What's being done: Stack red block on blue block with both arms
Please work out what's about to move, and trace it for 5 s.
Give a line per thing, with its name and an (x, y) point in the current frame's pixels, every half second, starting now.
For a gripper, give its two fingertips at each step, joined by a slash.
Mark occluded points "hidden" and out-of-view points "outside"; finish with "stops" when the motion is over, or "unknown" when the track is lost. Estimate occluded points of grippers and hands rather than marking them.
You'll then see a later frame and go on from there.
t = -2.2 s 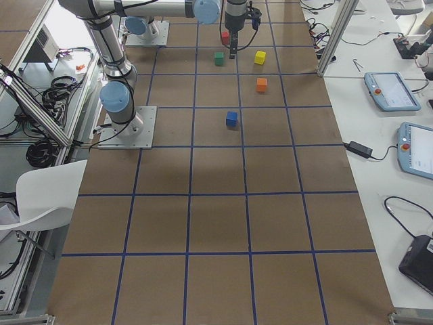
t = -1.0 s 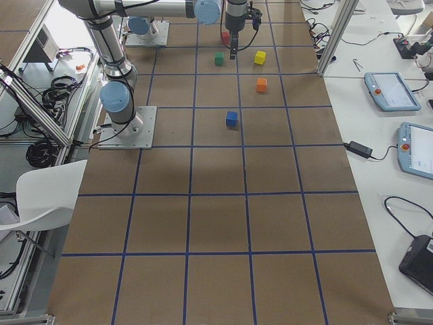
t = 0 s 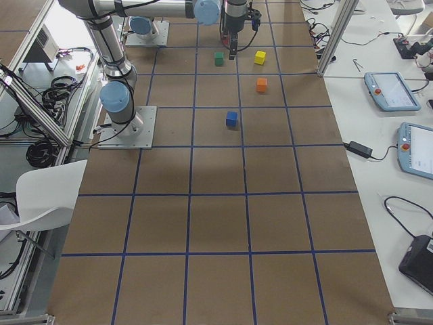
red block: (226, 38) (226, 38) (230, 35) (237, 30) (233, 51) (227, 67) (224, 75) stops
robot's left gripper: (222, 31)/(223, 39) (222, 34)/(223, 41) (227, 29)/(228, 34) (235, 27)/(235, 32) (230, 48)/(230, 54) (224, 67)/(224, 73) (222, 69)/(222, 78) (229, 52)/(230, 62) (237, 21)/(238, 30) outside/(235, 5) outside
robot's right gripper: (231, 45)/(232, 59) (231, 45)/(231, 59) (231, 45)/(231, 59) (231, 46)/(231, 60) (231, 46)/(231, 60) (231, 46)/(231, 60) (231, 46)/(231, 60) (230, 46)/(229, 60) (223, 49)/(220, 63) (219, 59)/(214, 71) (220, 63)/(214, 74)

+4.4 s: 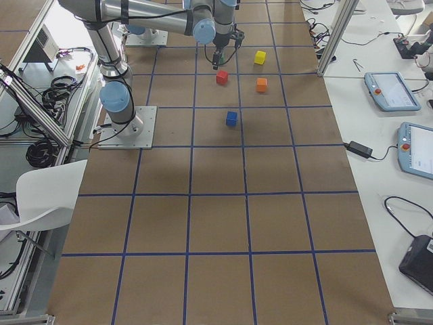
red block: (222, 78) (222, 78) (222, 78) (222, 77) (222, 76) (222, 74) (225, 77) (230, 85) (233, 99) (233, 105) (233, 107)
robot's left gripper: (235, 1)/(236, 10) outside stops
robot's right gripper: (219, 57)/(215, 69) (220, 62)/(214, 73) (223, 67)/(216, 77) (223, 69)/(217, 80) (222, 73)/(216, 82) (222, 74)/(219, 80) (224, 73)/(221, 79) (229, 82)/(227, 89) (231, 97)/(230, 105) (232, 103)/(231, 111) (229, 106)/(229, 114)

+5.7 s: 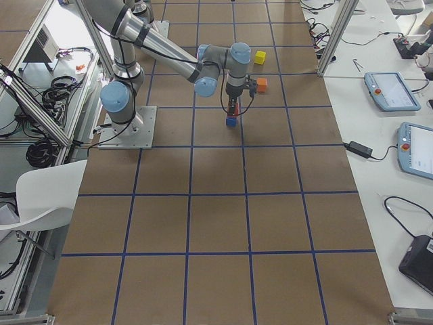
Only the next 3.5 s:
robot's right gripper: (231, 108)/(230, 116) (233, 109)/(232, 117) (232, 109)/(231, 117) (231, 109)/(231, 117) (231, 106)/(230, 119) (235, 92)/(234, 106) (235, 53)/(233, 68) (235, 47)/(234, 61)

